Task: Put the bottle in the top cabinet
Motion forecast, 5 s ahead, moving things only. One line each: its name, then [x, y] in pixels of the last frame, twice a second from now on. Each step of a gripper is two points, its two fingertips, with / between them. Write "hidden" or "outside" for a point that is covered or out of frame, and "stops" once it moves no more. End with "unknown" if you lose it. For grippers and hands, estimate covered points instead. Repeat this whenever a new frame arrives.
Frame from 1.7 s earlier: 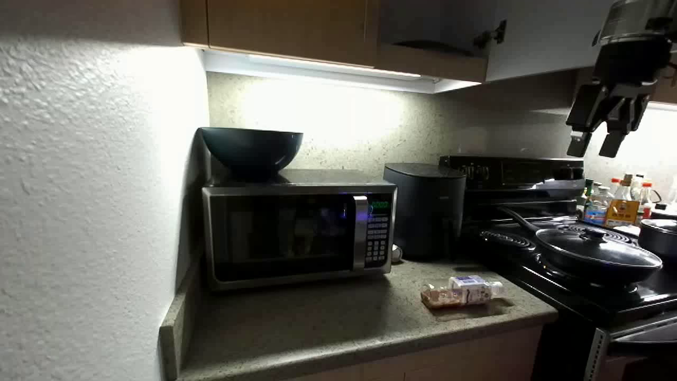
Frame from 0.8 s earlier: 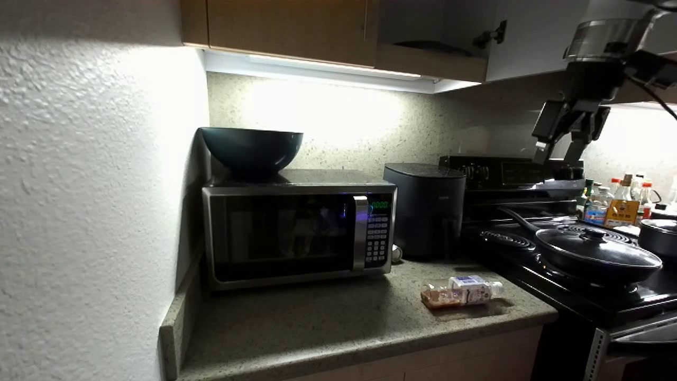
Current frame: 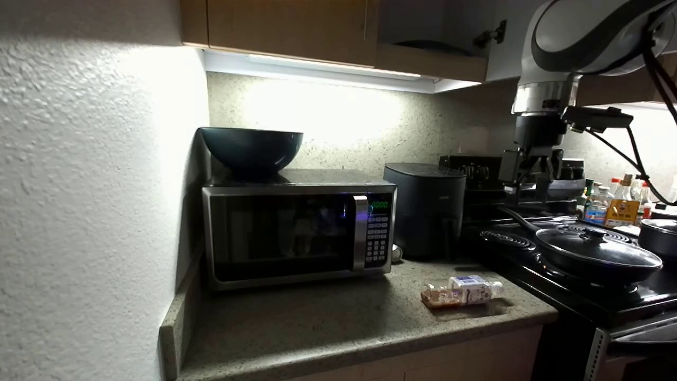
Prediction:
black two-finger gripper: [510, 205]/[541, 206] [498, 216]/[528, 218] [486, 236]/[514, 235] [474, 256]/[501, 252] [465, 262]/[491, 258] [461, 284]/[473, 271] [463, 289]/[471, 274] [470, 286]/[469, 272] [474, 285]/[470, 272] [474, 294]/[463, 281] [475, 296]/[466, 283]

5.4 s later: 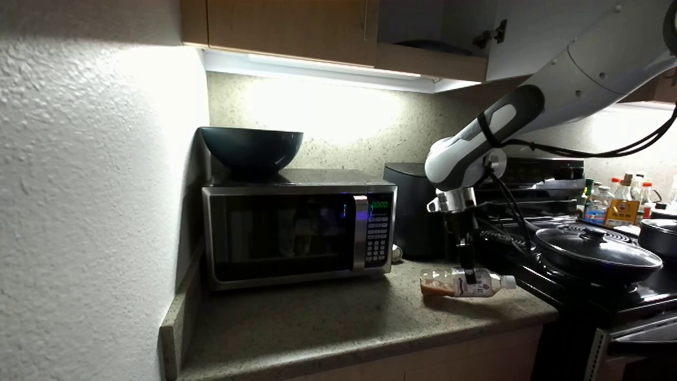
clear plastic bottle with brown liquid: [464, 283] [465, 279] [464, 261] [465, 247] [462, 212] [459, 181] [459, 160] [466, 118] [479, 69] [481, 62] [481, 38]
black two-finger gripper: [471, 284]/[468, 276] [469, 280]/[472, 272] [467, 262]/[474, 256] [467, 248]/[477, 242] [463, 215]/[475, 209] [459, 185]/[472, 180] [460, 165]/[473, 160] [466, 123]/[478, 118] [478, 72]/[488, 66] [478, 67]/[490, 60] [478, 42]/[489, 36]

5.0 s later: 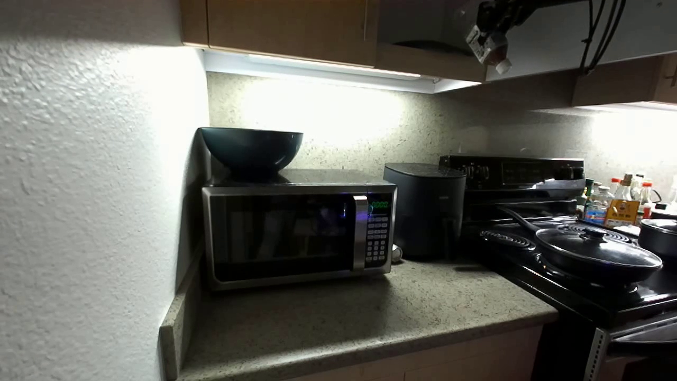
clear plastic bottle with brown liquid: [481, 38] [466, 15] [466, 10] [467, 7] [462, 6] [450, 8] [439, 10] [436, 13] [437, 17] stops
black two-finger gripper: [478, 42]/[489, 36] [460, 18]/[473, 12] [460, 12]/[473, 6] [461, 7]/[473, 2] [456, 7]/[469, 1] [446, 9]/[458, 3] [436, 12]/[448, 5] [432, 15]/[445, 8] [434, 18]/[447, 12] [435, 22]/[447, 15] [436, 26]/[446, 18]

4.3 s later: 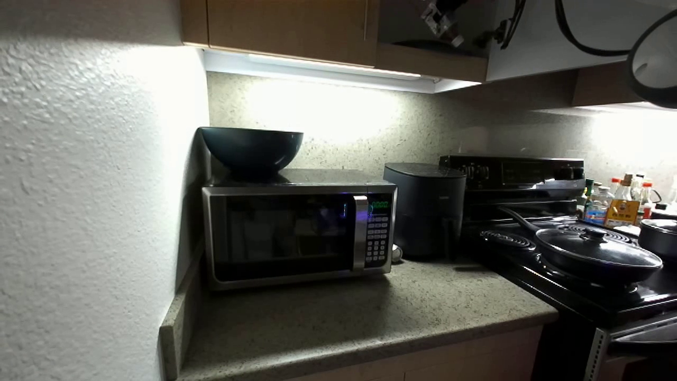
clear plastic bottle with brown liquid: [438, 19] [437, 21] [436, 23] [434, 27] [429, 32] [425, 32] stops
black two-finger gripper: [435, 20]/[447, 14] [436, 24]/[446, 17] [436, 28]/[445, 20] [434, 33]/[442, 24] [429, 35]/[438, 26] [436, 29]/[445, 18] [440, 25]/[450, 13] [440, 25]/[450, 13] outside outside outside

